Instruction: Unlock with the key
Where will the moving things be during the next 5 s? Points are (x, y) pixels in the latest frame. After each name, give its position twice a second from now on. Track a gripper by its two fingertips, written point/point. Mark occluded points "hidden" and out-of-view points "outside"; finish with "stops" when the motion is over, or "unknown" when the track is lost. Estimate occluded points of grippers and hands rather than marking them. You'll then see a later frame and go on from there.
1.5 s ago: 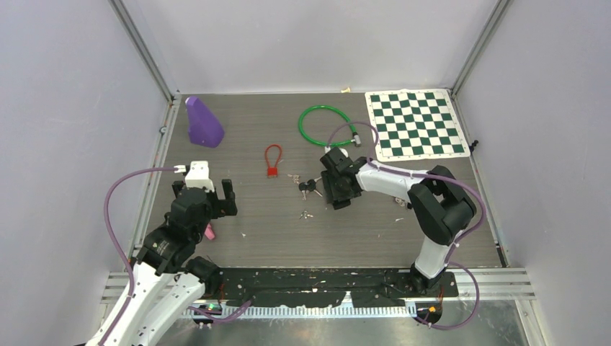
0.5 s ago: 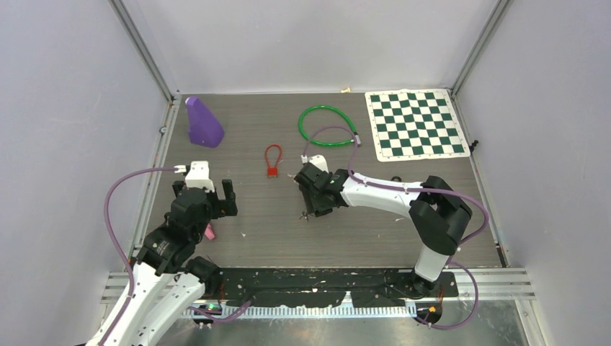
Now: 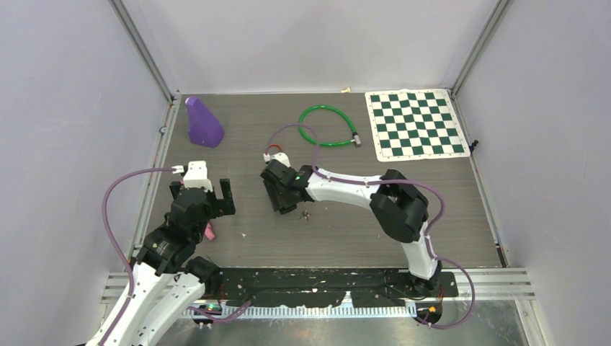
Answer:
bunch of black-headed keys: hidden hidden (308, 187) (305, 191) (316, 198) (324, 215) (329, 225) (330, 227) (330, 230) (324, 222) (318, 218)
robot's left gripper: (198, 194)/(230, 192) (198, 194)/(230, 192) (198, 194)/(230, 192) (200, 194)/(232, 192) (207, 195)/(238, 194) (236, 202)/(262, 201) (243, 205)/(268, 204) (245, 208)/(269, 207) (250, 211)/(273, 209) (266, 206)/(285, 202) (290, 202)/(303, 200)
robot's right gripper: (279, 205)/(293, 198) (273, 208)/(291, 197) (301, 178)/(314, 169) (302, 189)/(306, 186) (315, 194)/(315, 193) (325, 209)/(325, 209) (327, 226)/(343, 218) (323, 227)/(335, 217) (327, 228)/(332, 223) (322, 218)/(327, 212) (316, 218)/(321, 211)

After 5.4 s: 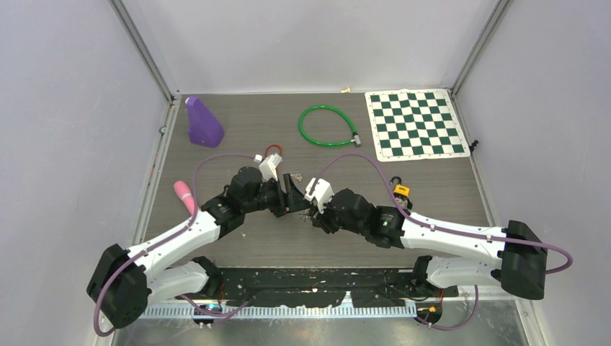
bunch of black-headed keys: (313, 213) (309, 207) (303, 200) (305, 198) (312, 198) (313, 197) (314, 198) (315, 201) (317, 203) (320, 207) (321, 210)
robot's left gripper: (302, 205)/(312, 203) (313, 203)/(314, 203) (298, 183)/(299, 184) (301, 181)/(302, 182) (305, 179)/(305, 179) (307, 178)/(307, 178) (308, 177)/(308, 178) (278, 178)/(298, 181) (254, 205)/(281, 196) (265, 205)/(291, 195) (269, 208)/(286, 198)
robot's right gripper: (314, 217)/(318, 210) (312, 217)/(316, 210) (313, 204)/(330, 186) (313, 187)/(315, 173) (313, 188)/(313, 181) (312, 186)/(311, 183) (311, 186)/(311, 186) (314, 191)/(314, 191) (319, 194)/(319, 193) (320, 200)/(320, 200) (321, 203)/(321, 203)

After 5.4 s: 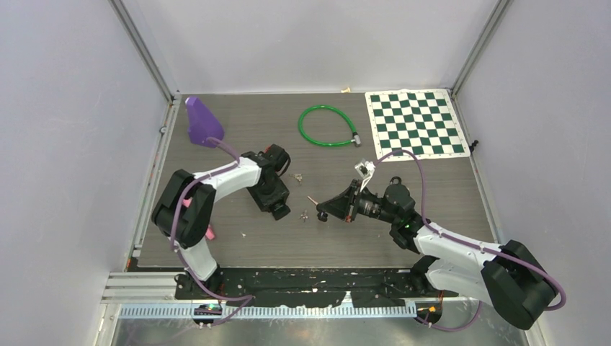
black padlock: (278, 207) (270, 207) stops
bunch of black-headed keys: (321, 211) (304, 228) (290, 225) (287, 226) stops
robot's left gripper: (270, 209)/(282, 201) (262, 208)/(275, 197) stops
robot's right gripper: (319, 206)/(320, 205) (303, 225)/(303, 225) (288, 219)/(288, 218) (286, 220)/(286, 219) (284, 225)/(284, 224) (284, 223)/(284, 223) stops

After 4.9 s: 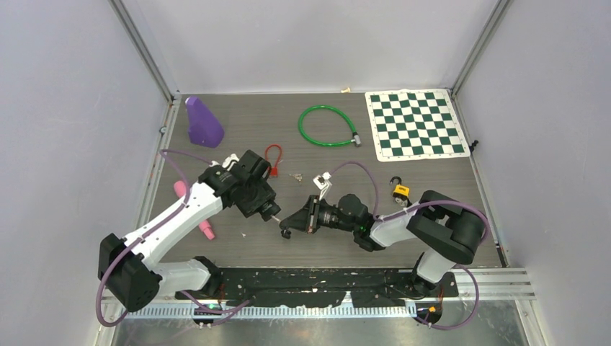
black padlock: (267, 207) (267, 205) (268, 203) (267, 200) (266, 197) (266, 216) (265, 216) (264, 215) (264, 215) (271, 214) (275, 218)
bunch of black-headed keys: (284, 229) (285, 227) (288, 223) (288, 218) (288, 212) (308, 208) (315, 214) (319, 218) (315, 220) (312, 222) (310, 222)
robot's left gripper: (259, 210)/(272, 198) (259, 208)/(271, 195) (260, 208)/(271, 195) (263, 209)/(275, 196) (261, 205)/(272, 191) (260, 213)/(273, 203) (256, 215)/(271, 210) (248, 210)/(274, 201) (253, 219)/(273, 209) (262, 213)/(276, 206) (265, 222)/(278, 212)
robot's right gripper: (283, 220)/(283, 220) (284, 218)/(284, 217) (285, 217)/(285, 217) (285, 210)/(285, 210) (284, 205)/(285, 204) (304, 205)/(304, 205) (319, 207)/(320, 207) (316, 208)/(316, 208) (315, 212)/(316, 212) (311, 213)/(312, 213) (308, 214)/(309, 214)

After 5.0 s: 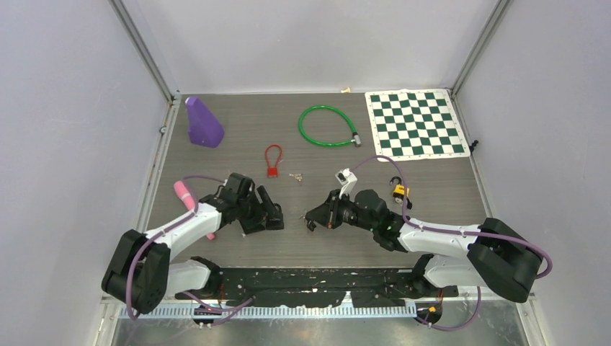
black padlock: (275, 218) (275, 218) (271, 217) (260, 209) (251, 189) (256, 197) (256, 205) (250, 197) (251, 191) stops
bunch of black-headed keys: (310, 222) (310, 221) (312, 221) (313, 222) (312, 222) (292, 225) (283, 221) (275, 218) (274, 212) stops
robot's left gripper: (264, 227)/(280, 215) (255, 221)/(277, 211) (263, 221)/(282, 217) (251, 199)/(268, 200) (238, 184)/(254, 187) (247, 197)/(264, 195) (249, 209)/(264, 199) (244, 202)/(256, 188) (246, 195)/(257, 181) stops
robot's right gripper: (308, 214)/(309, 214) (308, 213)/(309, 212) (311, 213)/(312, 212) (312, 213)/(313, 213) (312, 214)/(312, 213) (293, 218)/(293, 218) (282, 215)/(283, 215) (274, 211)/(275, 210) (271, 202)/(271, 202) stops

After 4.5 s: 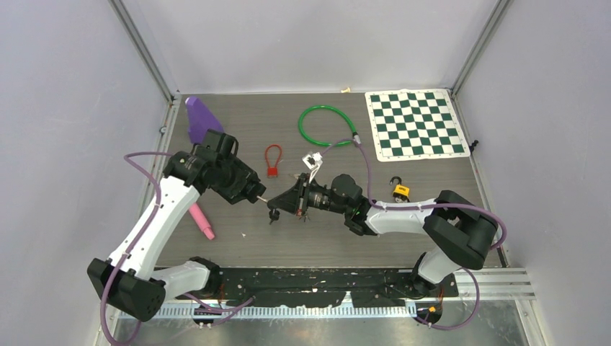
black padlock: (251, 189) (251, 190) (249, 192) (248, 190) (250, 188) (254, 186) (259, 185) (265, 187) (264, 186) (259, 187) (257, 188)
robot's left gripper: (247, 195)/(257, 181) (247, 196)/(257, 182) (246, 198)/(256, 183) (245, 194)/(254, 180) (247, 194)/(257, 180) (251, 191)/(261, 177) (255, 183)/(268, 172) (257, 191)/(271, 181) (255, 191)/(268, 179) (251, 190)/(265, 179) (250, 193)/(263, 181)
robot's right gripper: (271, 200)/(271, 200) (271, 201)/(271, 200) (268, 203)/(269, 203) (266, 201)/(266, 201) (267, 202)/(267, 202) (272, 197)/(272, 197) (277, 193)/(277, 193) (287, 197)/(287, 197) (283, 195)/(284, 195) (278, 195)/(278, 195) (275, 196)/(275, 196)

